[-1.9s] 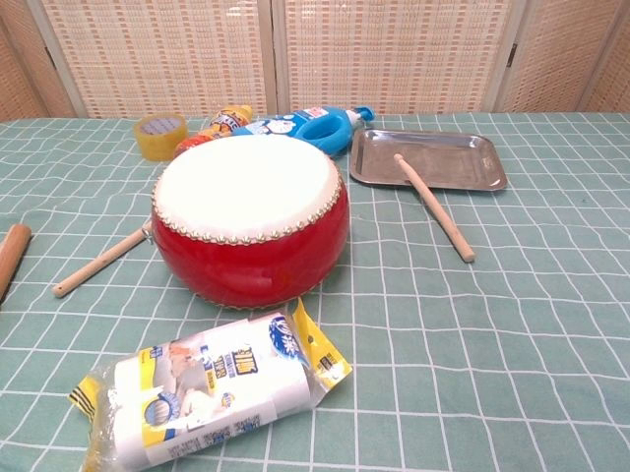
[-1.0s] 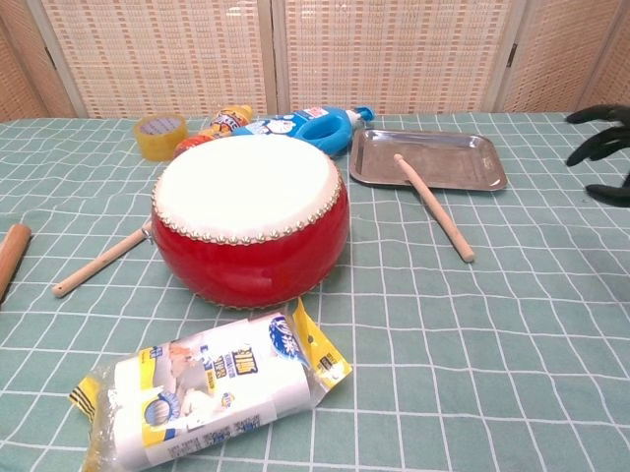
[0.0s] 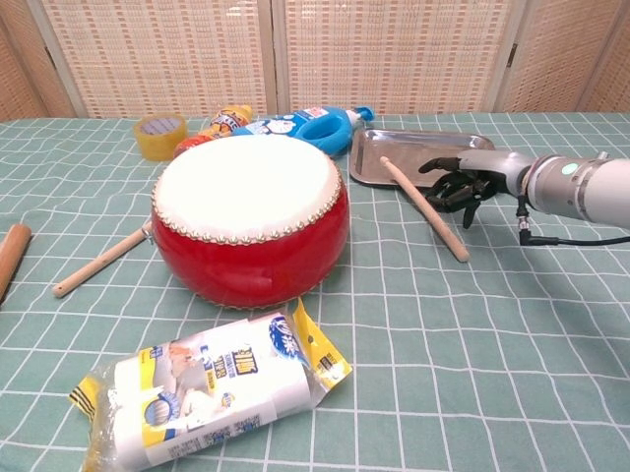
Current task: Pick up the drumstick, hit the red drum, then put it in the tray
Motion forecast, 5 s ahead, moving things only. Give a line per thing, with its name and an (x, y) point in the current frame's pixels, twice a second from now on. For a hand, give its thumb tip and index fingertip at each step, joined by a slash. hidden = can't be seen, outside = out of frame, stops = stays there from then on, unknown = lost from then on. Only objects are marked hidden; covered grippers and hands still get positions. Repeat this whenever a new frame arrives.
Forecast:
wooden drumstick: (424, 207) (392, 225) (390, 226) (390, 226) (390, 225) (392, 220) (391, 224) (403, 217) (458, 248) (476, 266) (478, 271)
black and silver robot hand: (428, 199)/(419, 171) (398, 208)/(381, 173) (415, 240)/(409, 187) (417, 241)/(420, 215) (414, 246)/(419, 226) (422, 239)/(426, 233) (416, 251)/(422, 235) (436, 235)/(443, 226) (517, 236)/(504, 222) (479, 257)/(461, 237) (442, 278)/(428, 258)

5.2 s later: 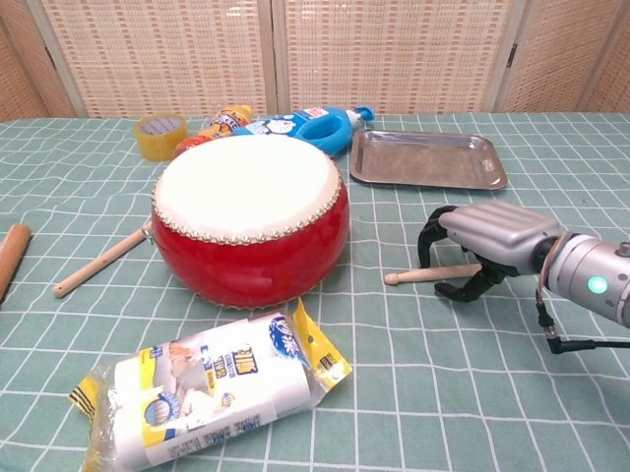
wooden drumstick: (478, 271) (483, 274) (479, 267) (460, 230) (464, 180) (478, 161) (486, 162) (493, 165) (524, 186) (515, 174) (511, 165)
black and silver robot hand: (436, 286)/(425, 267) (437, 286)/(437, 272) (433, 271)/(436, 255) (430, 206)/(424, 196) (463, 143)/(435, 144) (481, 137)/(453, 132) (473, 158)/(451, 147) (461, 183)/(440, 172) (451, 192)/(442, 190) (449, 186)/(444, 190) (451, 176)/(446, 181)

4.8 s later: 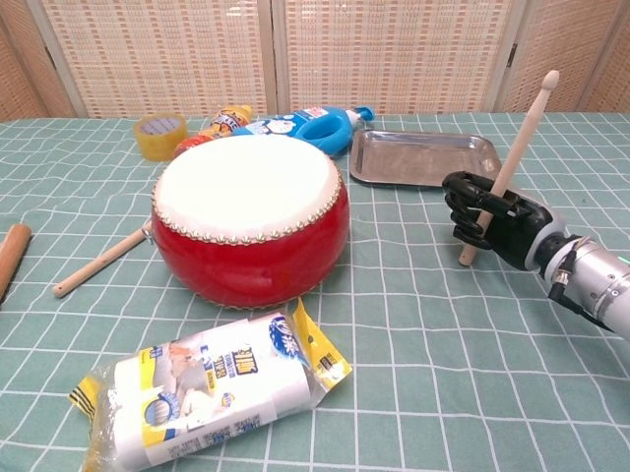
wooden drumstick: (509, 169) (515, 158) (531, 117) (505, 85) (412, 87) (353, 113) (339, 108) (337, 104) (340, 112) (338, 120) (331, 101)
black and silver robot hand: (450, 182)/(445, 187) (454, 167)/(448, 172) (464, 123)/(471, 144) (445, 116)/(458, 114) (398, 113)/(408, 99) (367, 121)/(363, 103) (353, 116)/(349, 99) (349, 113)/(349, 96) (351, 120)/(351, 104) (350, 127)/(348, 111) (347, 109)/(347, 92)

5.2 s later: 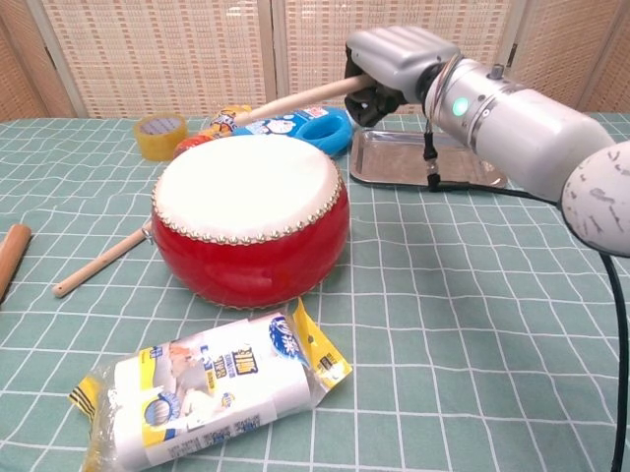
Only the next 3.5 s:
wooden drumstick: (331, 90) (357, 129) (397, 85) (428, 112) (408, 137) (404, 152) stops
black and silver robot hand: (348, 100)/(349, 83) (372, 135)/(367, 118) (413, 103)/(419, 90) (440, 133)/(446, 120) (418, 152)/(423, 127) (427, 149)/(427, 110) (464, 131)/(459, 86) outside

